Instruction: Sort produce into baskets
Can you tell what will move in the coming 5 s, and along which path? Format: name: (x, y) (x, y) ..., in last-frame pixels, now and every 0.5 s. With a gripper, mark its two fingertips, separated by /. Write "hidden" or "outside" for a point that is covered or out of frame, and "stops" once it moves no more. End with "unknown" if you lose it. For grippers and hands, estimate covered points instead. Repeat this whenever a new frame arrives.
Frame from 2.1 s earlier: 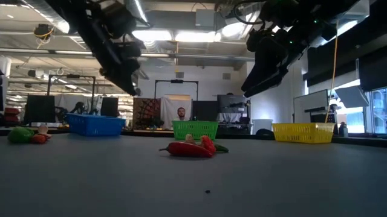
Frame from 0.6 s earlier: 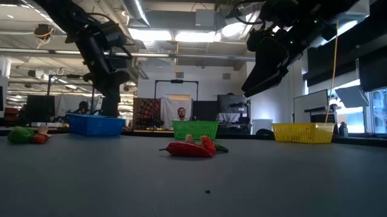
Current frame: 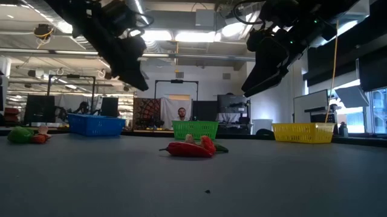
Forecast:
green chili pepper: (213, 148) (213, 148) (213, 148) (213, 148) (213, 147) (213, 146) (213, 138) (214, 118) (215, 99) (211, 99) hidden
robot's left gripper: (145, 89)/(148, 88) (155, 79)/(157, 77) (157, 77)/(158, 75) (157, 77)/(158, 75) (157, 77)/(158, 75) (157, 76)/(158, 74) (157, 76)/(158, 74) (161, 71)/(162, 69) (171, 57)/(172, 55) (175, 48)/(176, 46) (180, 52)/(182, 49)
robot's right gripper: (242, 89)/(245, 95) (237, 90)/(234, 97) (218, 125)/(214, 128) (211, 153)/(213, 152) (214, 156)/(215, 155) (218, 158)/(218, 158) (217, 133)/(217, 133) (213, 108)/(214, 108) (216, 100)/(217, 100) (212, 101)/(213, 101) (208, 104)/(212, 106)

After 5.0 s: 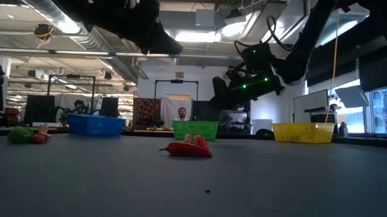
robot's left gripper: (180, 52)/(182, 49) (183, 59)/(184, 57) (184, 55)/(185, 53) stops
robot's right gripper: (208, 104)/(212, 106) (210, 95)/(215, 96) (256, 68)/(258, 72) (319, 82)/(320, 88) (357, 106)/(358, 108) outside/(386, 118) outside outside outside (367, 144)/(365, 143) (258, 122)/(258, 123)

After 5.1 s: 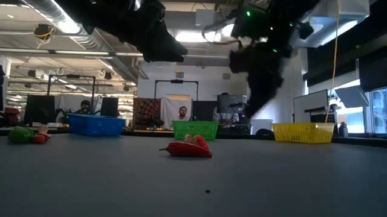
pale mushroom: (246, 112) (198, 72) (188, 59) (186, 52) (183, 55) (176, 69) (163, 90) (144, 104) (124, 110) (114, 112) (112, 113)
robot's left gripper: (184, 59)/(186, 53) (187, 72)/(189, 67) (190, 66)/(190, 61) (191, 62)/(191, 60) (189, 65)/(189, 65) (175, 86)/(175, 85) (163, 99)/(164, 99) (137, 114)/(138, 114) (121, 109)/(122, 109) (104, 110)/(105, 110) (102, 109)/(106, 111)
robot's right gripper: (243, 114)/(244, 115) (194, 68)/(195, 71) (186, 53)/(187, 56) (185, 51)/(186, 56) (197, 47)/(197, 60) (269, 115)/(269, 118) (310, 161)/(308, 158) (305, 163)/(304, 160) (303, 163)/(302, 160) (300, 163)/(299, 159) (300, 162)/(298, 159)

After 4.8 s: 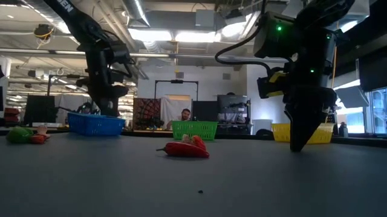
pinkish mushroom: (43, 132) (43, 132) (43, 132) (43, 132) (43, 132) (43, 132) (43, 132) (43, 132) (44, 133) (55, 130) (68, 125)
robot's left gripper: (103, 110)/(105, 110) (101, 109)/(105, 111) (111, 105)/(114, 107) (109, 105)/(112, 107) (87, 104)/(89, 106) (76, 103)/(77, 105) (55, 108)/(56, 111) (43, 123)/(43, 127) (37, 133)/(38, 136) (40, 135)/(40, 135) (63, 125)/(63, 126)

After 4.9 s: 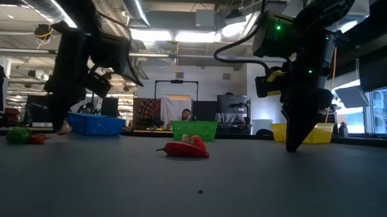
pinkish mushroom: (64, 128) (88, 112) (104, 104) (108, 102) (104, 104) hidden hidden hidden hidden hidden hidden
robot's left gripper: (57, 128)/(57, 128) (82, 112)/(82, 112) (100, 103)/(101, 103) (105, 102)/(105, 103) (99, 107)/(100, 107) (98, 104)/(103, 106) (129, 89)/(132, 87) (142, 78)/(143, 75) (117, 83)/(113, 80) (81, 95)/(74, 93) (55, 114)/(46, 113)

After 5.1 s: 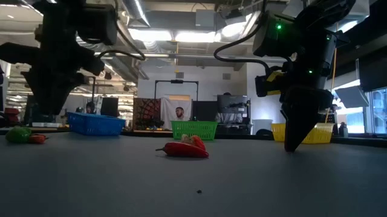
small red chili pepper: (38, 139) (38, 139) (36, 139) (46, 138) (54, 137) (102, 117) (150, 94) (181, 84) (185, 94) hidden hidden
robot's left gripper: (55, 114)/(46, 114) (42, 132)/(32, 134) (37, 138)/(27, 140) (47, 143)/(41, 144) (54, 141)/(50, 141) (98, 121)/(95, 121) (163, 95)/(163, 95) (185, 78)/(187, 77) (188, 93)/(190, 93) (185, 108)/(187, 108) (184, 117)/(186, 117)
robot's right gripper: (291, 161)/(290, 157) (291, 161)/(290, 157) (291, 161)/(290, 157) (289, 160)/(289, 157) (289, 160)/(288, 157) (289, 160)/(288, 157) (285, 159)/(285, 156) (269, 154)/(270, 152) (255, 148)/(257, 147) (247, 144)/(251, 144) (247, 143)/(250, 143)

